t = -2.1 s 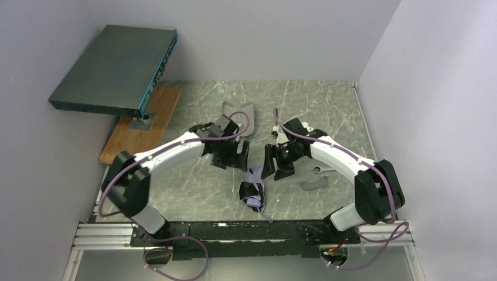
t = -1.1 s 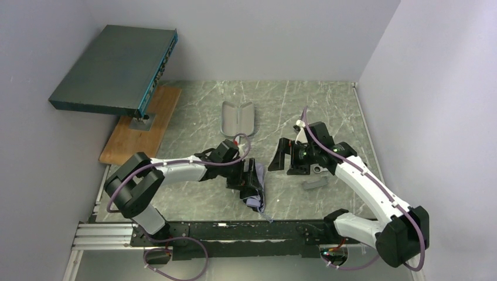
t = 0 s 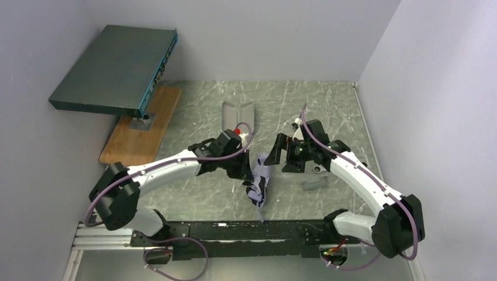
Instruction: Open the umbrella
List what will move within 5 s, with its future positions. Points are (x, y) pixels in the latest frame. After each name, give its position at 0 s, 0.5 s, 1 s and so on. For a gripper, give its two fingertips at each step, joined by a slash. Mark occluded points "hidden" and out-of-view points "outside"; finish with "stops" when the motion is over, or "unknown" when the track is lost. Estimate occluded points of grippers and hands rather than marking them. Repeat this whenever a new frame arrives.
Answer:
lavender folding umbrella: (259, 181) (262, 173) (257, 158) (251, 144) (252, 137) (253, 130) stops
robot's left gripper: (252, 180)/(252, 180) (256, 170)/(256, 170) (245, 157)/(262, 161) (211, 121)/(230, 125) (235, 120)/(245, 123) (252, 127)/(260, 132) (257, 130)/(262, 133) (259, 131)/(262, 133) (261, 131)/(263, 132) (263, 132)/(265, 134) (262, 128)/(267, 129)
robot's right gripper: (265, 163)/(282, 170) (258, 153)/(269, 159) (257, 147)/(260, 148) (250, 123)/(251, 124) (253, 116)/(252, 116) (254, 115)/(253, 115) (254, 114)/(254, 114) (257, 116)/(255, 115) (258, 115)/(256, 114) (258, 116)/(257, 115) (259, 107)/(269, 109)

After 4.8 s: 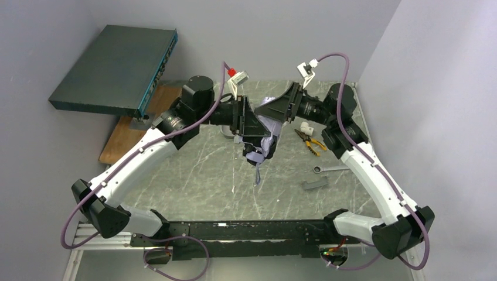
lavender folding umbrella: (261, 130) (245, 123) (239, 123) (241, 135) (247, 134) (248, 128) (248, 127) (248, 127) (248, 125) stops
robot's left gripper: (266, 131)/(270, 132) (245, 123)/(252, 124) (236, 123)/(244, 124) (238, 137)/(246, 137) (246, 135)/(254, 136) (247, 128)/(255, 128) (247, 128)/(255, 128) (245, 126)/(254, 126) (245, 123)/(253, 123) stops
robot's right gripper: (255, 109)/(259, 109) (270, 112)/(286, 118) (276, 112)/(279, 113) (260, 117)/(264, 121) (270, 111)/(276, 114) (266, 118)/(272, 121) (256, 120)/(262, 121) (258, 119)/(261, 120) (258, 118)/(263, 119) (256, 114)/(260, 115) (258, 112)/(261, 113)

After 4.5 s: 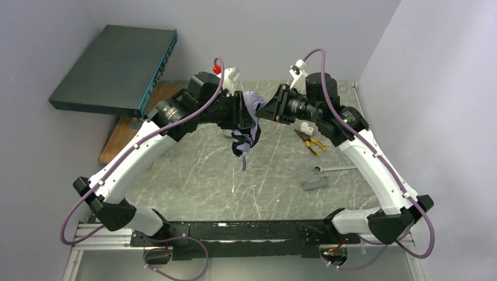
lavender folding umbrella: (248, 123) (247, 122) (247, 120) (246, 118) (252, 116) (255, 115) (266, 111) (283, 99) (283, 128) (277, 127) (270, 117)
robot's left gripper: (247, 123)/(255, 123) (246, 121)/(253, 120) (247, 119)/(254, 117) (246, 118)/(253, 116) (250, 115)/(257, 114) (252, 114)/(259, 113) (266, 111)/(271, 111) (286, 99)/(286, 97) (287, 132)/(287, 131) (278, 131)/(280, 131) (268, 117)/(271, 116)
robot's right gripper: (256, 114)/(260, 115) (258, 112)/(261, 113) (257, 111)/(260, 112) (258, 111)/(258, 111) (260, 124)/(261, 124) (273, 118)/(273, 118) (279, 116)/(279, 116) (290, 72)/(290, 72) (299, 45)/(299, 45) (330, 48)/(331, 48) (325, 84)/(346, 92)

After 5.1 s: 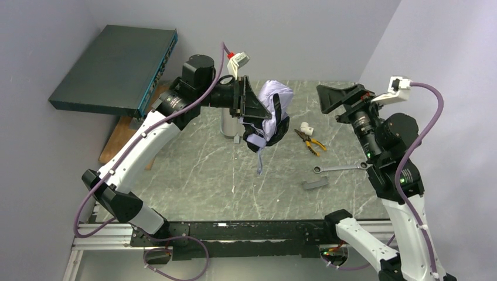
lavender folding umbrella: (269, 116) (269, 114) (269, 113) (267, 117) (272, 137) (267, 150) (269, 158) (272, 162) (274, 165) (271, 158) (269, 163)
robot's left gripper: (268, 116)/(271, 115) (267, 115)/(270, 114) (268, 113)/(271, 112) (239, 119)/(255, 116) (191, 164)/(212, 163) (198, 180)/(214, 183) (247, 183)/(268, 196) (259, 180)/(280, 193) (270, 182)/(284, 191) (264, 201)/(276, 211) (255, 191)/(278, 204)
robot's right gripper: (318, 85)/(338, 91) (286, 83)/(297, 88) (275, 85)/(277, 86) (283, 93)/(284, 94) (287, 116)/(288, 116) (281, 130)/(281, 131) (282, 137)/(283, 137) (287, 141)/(288, 142) (287, 143)/(288, 143) (290, 133)/(290, 134) (286, 139)/(287, 140)

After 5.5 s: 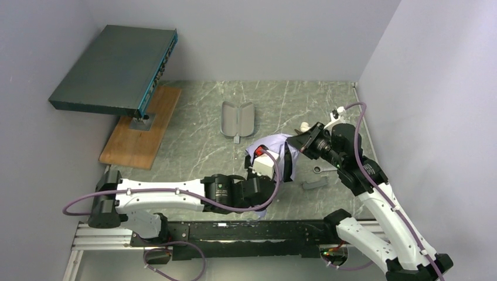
lavender folding umbrella: (270, 164) (263, 157) (257, 149) (265, 142) (269, 143) (260, 145) (263, 142) (269, 140) (262, 144) (264, 149) (266, 146)
robot's left gripper: (270, 187)/(270, 187) (248, 171)/(248, 171) (251, 172)/(252, 172) (261, 164)/(262, 163) (266, 171)/(267, 171) (260, 172)/(260, 172) (271, 163)/(271, 162) (284, 156)/(284, 156) (264, 162)/(264, 162) (270, 165)/(270, 165) (273, 161)/(273, 161)
robot's right gripper: (288, 139)/(290, 140) (289, 134)/(304, 139) (278, 153)/(279, 153) (263, 156)/(266, 156) (259, 126)/(263, 126) (257, 111)/(263, 111) (275, 132)/(285, 131) (283, 155)/(294, 157) (290, 153)/(295, 155) (273, 152)/(277, 155) (266, 154)/(270, 158)

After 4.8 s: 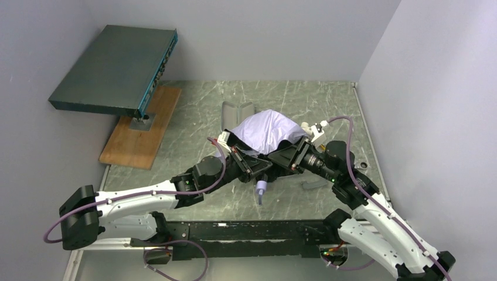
lavender folding umbrella: (265, 147) (268, 143) (266, 127) (276, 129) (283, 131) (262, 137) (264, 136) (261, 141) (265, 136) (264, 117) (263, 114)
robot's left gripper: (271, 163)/(271, 162) (275, 160)/(275, 160) (274, 171)/(275, 171) (289, 194)/(289, 194) (296, 197)/(300, 196) (257, 199)/(278, 203) (241, 150)/(260, 150) (265, 159)/(270, 160) (266, 164)/(267, 164) (267, 135)/(267, 135) (263, 134)/(263, 133)
robot's right gripper: (269, 155)/(272, 157) (265, 152)/(267, 154) (269, 135)/(273, 136) (274, 134)/(279, 136) (282, 129)/(287, 131) (262, 134)/(266, 134) (261, 130)/(265, 131) (258, 138)/(263, 139) (252, 132)/(273, 136) (268, 127)/(281, 128) (259, 130)/(267, 128)

